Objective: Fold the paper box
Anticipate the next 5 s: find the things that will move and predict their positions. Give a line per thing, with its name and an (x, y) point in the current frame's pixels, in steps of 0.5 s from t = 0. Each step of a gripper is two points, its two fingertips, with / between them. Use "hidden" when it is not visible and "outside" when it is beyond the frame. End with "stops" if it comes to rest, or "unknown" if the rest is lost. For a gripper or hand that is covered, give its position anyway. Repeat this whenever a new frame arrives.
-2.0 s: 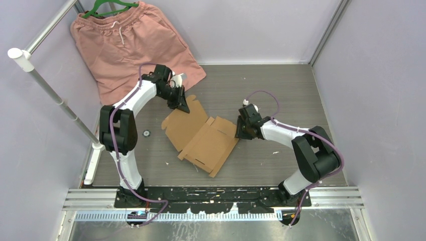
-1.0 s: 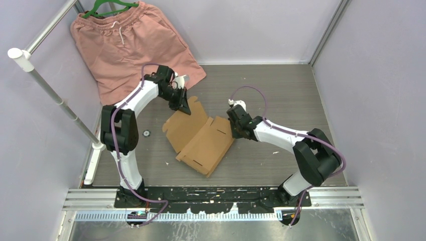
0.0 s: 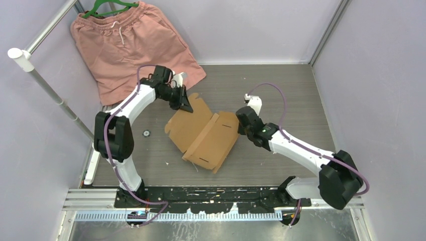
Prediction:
brown cardboard box: (202, 133) (207, 129) (207, 128) (202, 127) (197, 126) (199, 127) (200, 133) (202, 137) (206, 138) (209, 140) (207, 136)
robot's left gripper: (192, 111)/(192, 111) (192, 103)/(192, 103) (191, 102)/(192, 101) (190, 101)/(190, 101) (189, 101)/(190, 101) (196, 99)/(197, 99) (204, 106)/(204, 107) (206, 117)/(206, 117) (207, 118)/(207, 119) (205, 115)/(206, 116) (202, 102)/(203, 102)
robot's right gripper: (241, 125)/(242, 125) (251, 121)/(251, 121) (250, 119)/(250, 119) (244, 120)/(245, 120) (236, 121)/(237, 120) (234, 130)/(235, 130) (228, 133)/(229, 132) (225, 138)/(226, 138) (218, 137)/(222, 137) (231, 119)/(236, 120) (245, 120)/(250, 122)

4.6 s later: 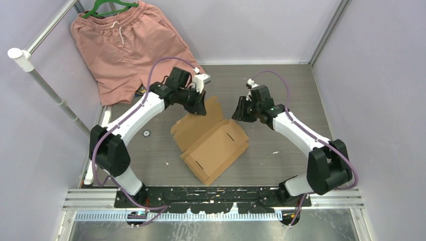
brown cardboard box: (210, 140) (207, 136) (204, 131) (202, 127) (204, 132) (207, 137) (210, 141) (212, 143) stops
robot's left gripper: (205, 113)/(206, 113) (202, 101)/(203, 102) (209, 108)/(209, 109) (204, 99)/(205, 100) (212, 108)/(212, 109) (219, 116)/(220, 117) (227, 131)/(228, 132) (231, 137)/(231, 138) (231, 143)/(232, 144) (233, 146)/(233, 147) (234, 146)/(234, 147)
robot's right gripper: (233, 117)/(238, 118) (245, 120)/(250, 121) (246, 121)/(250, 124) (247, 119)/(251, 121) (245, 121)/(248, 123) (244, 124)/(247, 126) (244, 122)/(247, 125) (243, 123)/(247, 126) (244, 123)/(247, 125) (243, 124)/(245, 126) (242, 122)/(243, 124)

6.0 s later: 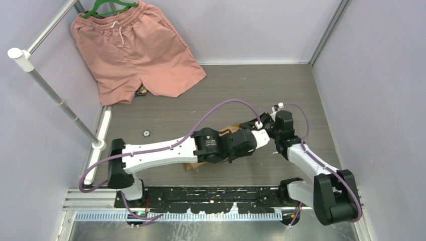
robot's right gripper: (240, 125)/(241, 125) (238, 126)/(239, 127) (233, 130)/(234, 131) (230, 129)/(230, 130) (228, 133)/(228, 133) (226, 130)/(226, 131) (225, 130)/(225, 130) (224, 131)/(224, 132) (224, 132)/(224, 134) (225, 134)/(225, 139) (227, 129)/(231, 134)

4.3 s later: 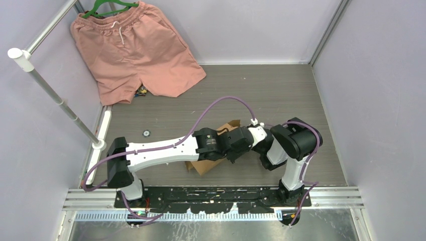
robot's right gripper: (224, 134)/(224, 138) (226, 134)/(228, 139) (234, 137)/(239, 140) (237, 141)/(241, 144) (241, 140)/(242, 140) (237, 135)/(238, 135) (236, 136)/(237, 137) (233, 136)/(234, 137) (230, 135)/(231, 136) (226, 138)/(227, 138) (224, 140)/(224, 140)

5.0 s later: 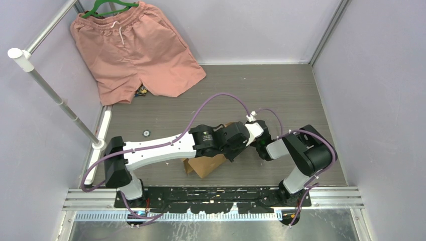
robot's right gripper: (223, 140)/(224, 140) (222, 141)/(223, 142) (225, 142)/(226, 143) (227, 143)/(228, 144) (236, 135)/(237, 136) (245, 131)/(247, 133) (242, 122)/(244, 124) (237, 121)/(238, 123) (237, 125)/(239, 126) (238, 131)/(239, 133) (237, 135)/(238, 137)

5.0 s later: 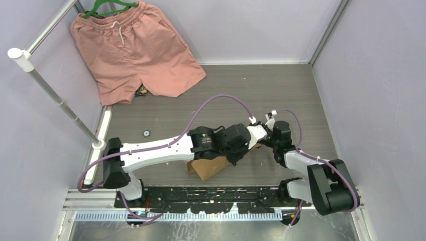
brown cardboard box: (218, 154) (218, 154) (217, 156) (216, 156) (216, 157) (214, 157) (212, 156) (209, 154) (204, 149) (200, 146) (195, 145)
robot's left gripper: (242, 155)/(243, 157) (242, 156)/(243, 157) (241, 156)/(242, 157) (240, 158)/(240, 159) (239, 159)/(240, 160) (238, 158)/(239, 160) (236, 155)/(237, 156) (232, 151)/(233, 152) (226, 144)/(227, 145) (221, 138)/(222, 138) (217, 136)/(217, 136)
robot's right gripper: (237, 136)/(238, 137) (235, 139)/(237, 140) (232, 140)/(235, 141) (232, 142)/(235, 143) (232, 144)/(235, 145) (230, 145)/(234, 145) (226, 146)/(230, 145) (223, 141)/(228, 139) (218, 137)/(223, 135) (214, 131)/(218, 129) (209, 131)/(214, 129)

